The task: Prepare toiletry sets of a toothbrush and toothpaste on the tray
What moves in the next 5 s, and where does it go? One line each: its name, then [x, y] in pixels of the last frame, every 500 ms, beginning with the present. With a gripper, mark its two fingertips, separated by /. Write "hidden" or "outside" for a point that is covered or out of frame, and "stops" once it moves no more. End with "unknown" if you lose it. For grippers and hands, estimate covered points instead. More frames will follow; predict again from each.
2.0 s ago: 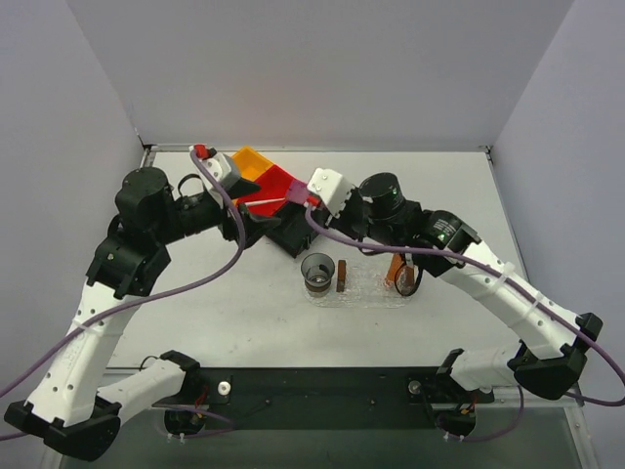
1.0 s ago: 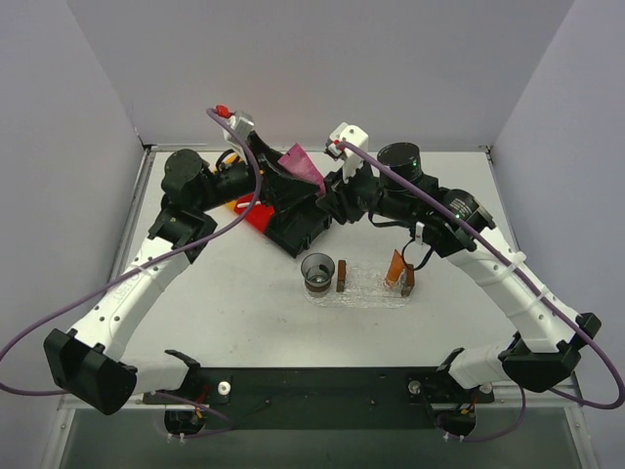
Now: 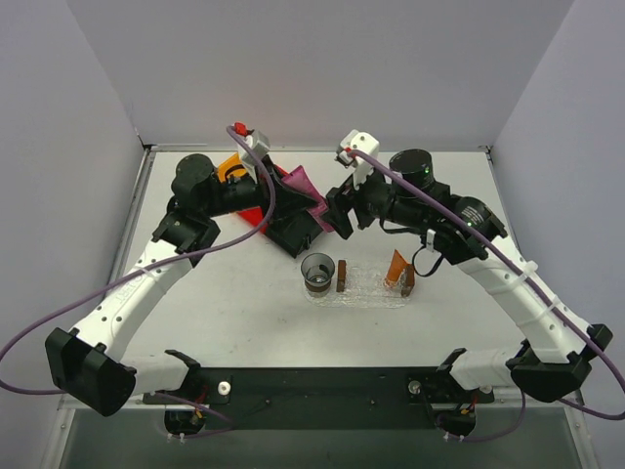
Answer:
pink toothpaste tube: [309, 196] [315, 239] [318, 249] [319, 253] [321, 254] [329, 252] [351, 246] [366, 247] [371, 253] [374, 255] [376, 254]
robot's left gripper: [316, 196]/[317, 199] [323, 238]/[323, 243] [326, 252]/[325, 256] [327, 252]/[326, 257] [326, 255]/[325, 260] [321, 237]/[319, 266] [281, 215]/[290, 243] [270, 217]/[283, 241] [265, 214]/[279, 236] stops
robot's right gripper: [321, 214]/[342, 189] [325, 230]/[338, 201] [314, 240]/[322, 216] [313, 241]/[316, 227] [311, 243]/[312, 239] [321, 240]/[322, 236] [352, 232]/[354, 229] [365, 235]/[368, 233] [370, 246]/[373, 244] [374, 243]/[377, 241] [377, 243]/[380, 242]

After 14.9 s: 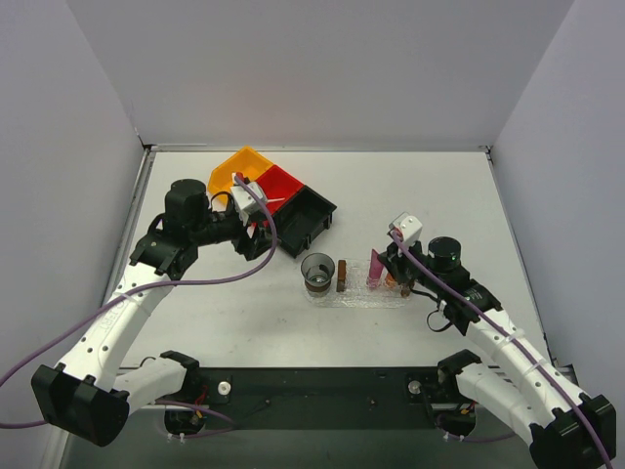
robot's left gripper: [268, 217]/[281, 240] [268, 218]/[280, 241] [267, 220]/[280, 242] [251, 204]/[271, 222] [241, 171]/[259, 186] [247, 179]/[259, 193] [256, 185]/[263, 199] [260, 195]/[266, 209] [257, 195]/[263, 209] [257, 202]/[262, 213] [259, 207]/[260, 211]
robot's right gripper: [378, 256]/[380, 255] [375, 261]/[383, 253] [382, 242]/[397, 230] [383, 233]/[410, 217] [399, 230]/[428, 217] [406, 229]/[435, 218] stops

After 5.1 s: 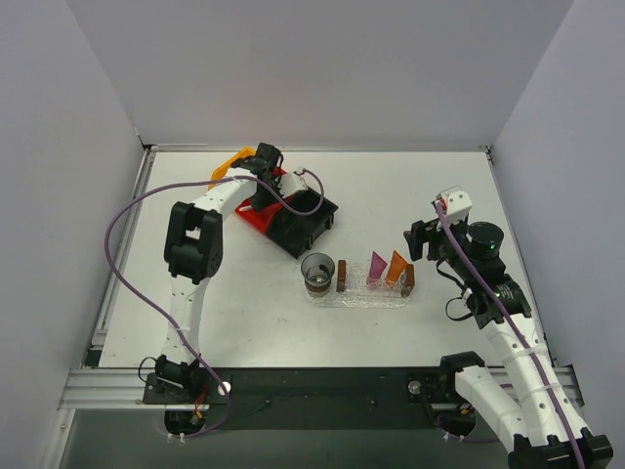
white toothbrush: [262, 204] [261, 196] [265, 180] [297, 194] [303, 191] [304, 189] [305, 192] [306, 190] [308, 190] [334, 198] [368, 219]
robot's left gripper: [259, 207]/[260, 210] [255, 200]/[256, 203] [244, 183]/[245, 187] [284, 209]/[286, 213] [289, 202]/[292, 206] [289, 201]/[292, 205] [291, 203]/[294, 207] [289, 201]/[292, 205] [280, 190]/[302, 218] [260, 190]/[286, 218] [238, 192]/[265, 214]
robot's right gripper: [406, 232]/[433, 221] [404, 233]/[432, 222] [397, 225]/[428, 209] [366, 208]/[390, 188] [337, 210]/[356, 192] [320, 183]/[337, 174] [312, 183]/[322, 179] [315, 183]/[318, 181] [317, 181]/[320, 180] [344, 189]/[349, 185] [376, 217]/[381, 213]

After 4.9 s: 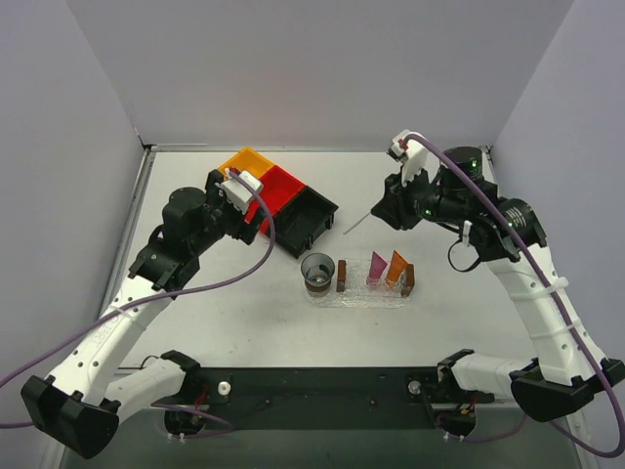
white toothbrush: [367, 215] [369, 236] [365, 245] [363, 249] [361, 251] [360, 254] [359, 257] stops
robot's left gripper: [238, 190]/[265, 213] [238, 198]/[265, 220] [238, 204]/[263, 226] stops
robot's right gripper: [372, 210]/[377, 205] [377, 232]/[381, 228] [367, 238]/[371, 234] [363, 241]/[367, 237] [360, 244]/[365, 240] [358, 248]/[362, 244] stops

